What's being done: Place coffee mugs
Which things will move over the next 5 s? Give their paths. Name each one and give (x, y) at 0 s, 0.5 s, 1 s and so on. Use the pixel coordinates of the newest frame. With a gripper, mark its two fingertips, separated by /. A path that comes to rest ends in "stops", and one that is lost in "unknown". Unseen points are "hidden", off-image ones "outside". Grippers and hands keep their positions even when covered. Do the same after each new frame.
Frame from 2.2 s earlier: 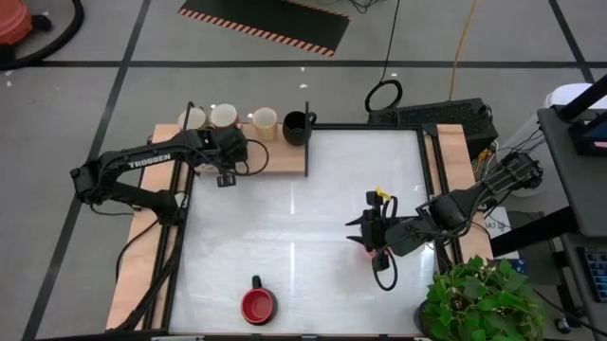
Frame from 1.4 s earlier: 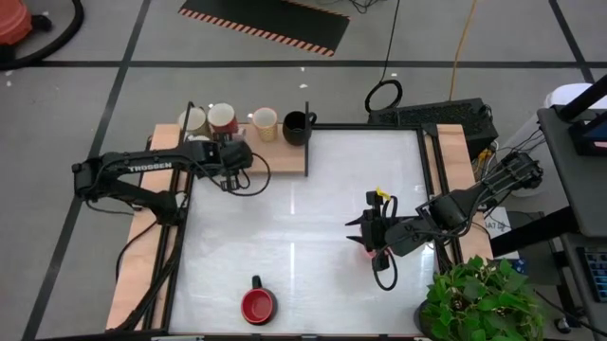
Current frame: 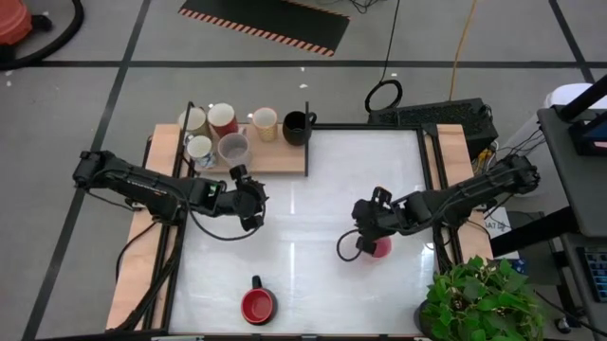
pink mug: (377, 246) (377, 246) (377, 246) (374, 246) (376, 243) (376, 242) (372, 238) (364, 232) (355, 225) (338, 216) (321, 206)
robot's left gripper: (265, 185)/(269, 197) (265, 185)/(269, 197) (265, 186)/(269, 197) (265, 186)/(269, 197) (265, 186)/(269, 197) (265, 186)/(269, 197) (265, 186)/(269, 197) (265, 186)/(269, 197) (266, 186)/(270, 197) (282, 202)/(284, 215) (304, 224)/(303, 237)
robot's right gripper: (353, 224)/(356, 216) (370, 224)/(372, 216) (375, 229)/(377, 221) (374, 236)/(376, 229) (376, 240)/(378, 232) (373, 237)/(373, 236) (370, 228)/(371, 220) (379, 237)/(380, 228) (369, 228)/(369, 227) (345, 197)/(345, 196) (335, 185)/(335, 185)

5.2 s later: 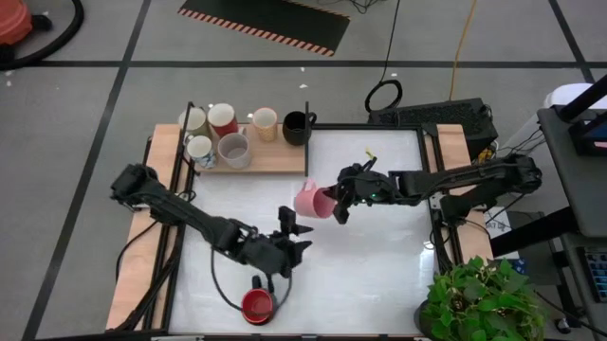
pink mug: (314, 202) (304, 210) (300, 219) (303, 225) (298, 228) (292, 223) (287, 216) (281, 203) (274, 165) (272, 154) (268, 148)
robot's left gripper: (313, 229)/(312, 241) (306, 221)/(304, 232) (297, 225)/(295, 232) (297, 233)/(295, 237) (292, 231)/(290, 235) (299, 235)/(299, 236) (290, 231)/(290, 232) (270, 208)/(269, 208) (267, 172)/(266, 173) (264, 160)/(263, 161) (262, 155)/(260, 157)
robot's right gripper: (323, 190)/(323, 190) (308, 203)/(308, 203) (302, 214)/(302, 213) (305, 218)/(305, 217) (306, 222)/(306, 220) (306, 221)/(306, 219) (330, 202)/(330, 200) (354, 194)/(354, 192) (364, 188)/(365, 186) (364, 184)/(365, 182) (363, 184)/(364, 182)

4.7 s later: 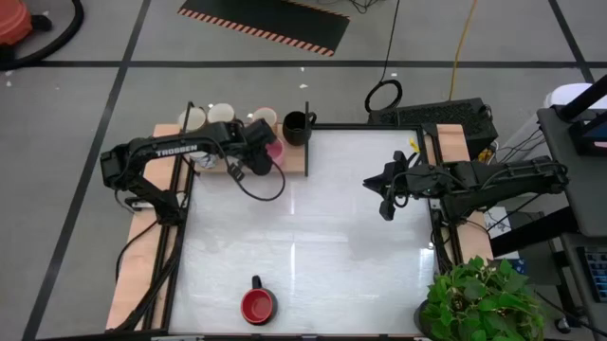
robot's left gripper: (263, 157)/(261, 159) (259, 152)/(257, 154) (258, 148)/(256, 152) (261, 146)/(257, 158) (271, 180)/(271, 193) (256, 244)/(258, 259) (242, 304)/(239, 321) (251, 321)/(245, 337) (263, 312)/(258, 329) (258, 314)/(253, 330) (255, 314)/(252, 324)
robot's right gripper: (363, 184)/(364, 182) (363, 184)/(364, 182) (363, 184)/(364, 182) (363, 184)/(364, 182) (363, 184)/(364, 182) (355, 188)/(356, 187) (344, 196)/(345, 194) stops

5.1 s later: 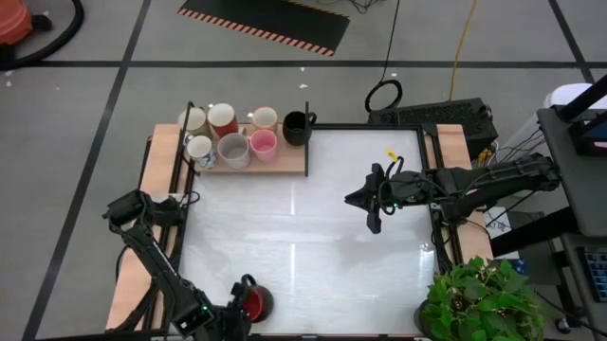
black mug with red interior: (254, 302) (264, 288) (281, 236) (287, 187) (284, 160) (284, 154) (287, 154) stops
robot's left gripper: (252, 319)/(251, 323) (253, 302)/(251, 303) (269, 253)/(268, 254) (280, 203)/(279, 204) (278, 172)/(277, 173) (280, 171)/(279, 172) (285, 171)/(284, 172) (283, 169)/(282, 171) (285, 169)/(283, 171) (288, 165)/(286, 168) (293, 159)/(287, 168)

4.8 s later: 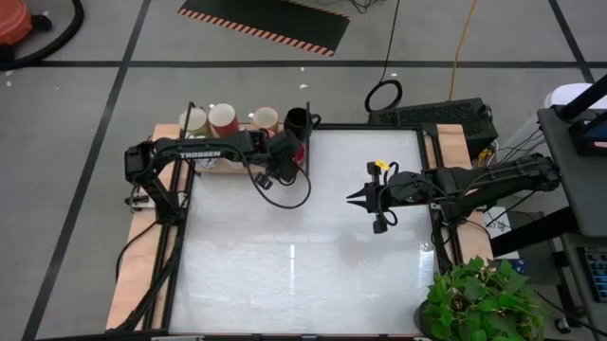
robot's left gripper: (292, 162)/(287, 168) (296, 157)/(289, 168) (294, 153)/(291, 168) (277, 161)/(281, 178) (249, 177)/(252, 182) (239, 189)/(239, 189) (238, 203)/(238, 203) (238, 203)/(238, 204) (240, 204)/(240, 205) (241, 203)/(241, 203) (240, 199)/(240, 199)
robot's right gripper: (347, 201)/(346, 198) (347, 201)/(346, 198) (347, 201)/(347, 198) (343, 198)/(342, 196) (339, 194)/(339, 193) (336, 190)/(336, 190) (333, 196)/(333, 196) (340, 212)/(340, 212) (336, 216)/(336, 216) (331, 215)/(331, 215) (352, 212)/(352, 212)

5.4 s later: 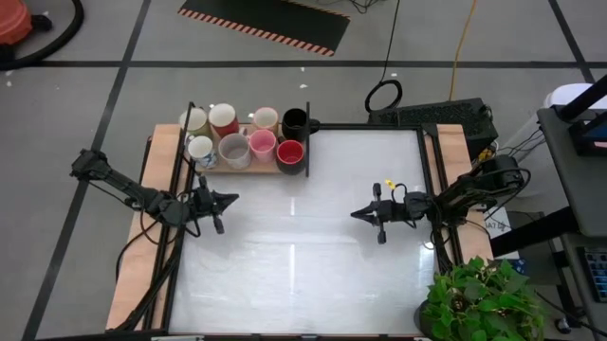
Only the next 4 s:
robot's left gripper: (239, 196)/(239, 197) (239, 196)/(239, 196) (239, 196)/(239, 196) (241, 201)/(241, 201) (241, 201)/(241, 201) (241, 200)/(241, 201) (241, 200)/(241, 200) (241, 203)/(241, 203) (242, 209)/(242, 209)
robot's right gripper: (352, 216)/(352, 216) (354, 208)/(354, 208) (364, 221)/(364, 221) (379, 237)/(379, 237) (395, 233)/(395, 233) (394, 223)/(394, 223) (389, 219)/(389, 219) (382, 214)/(382, 214) (382, 207)/(382, 207)

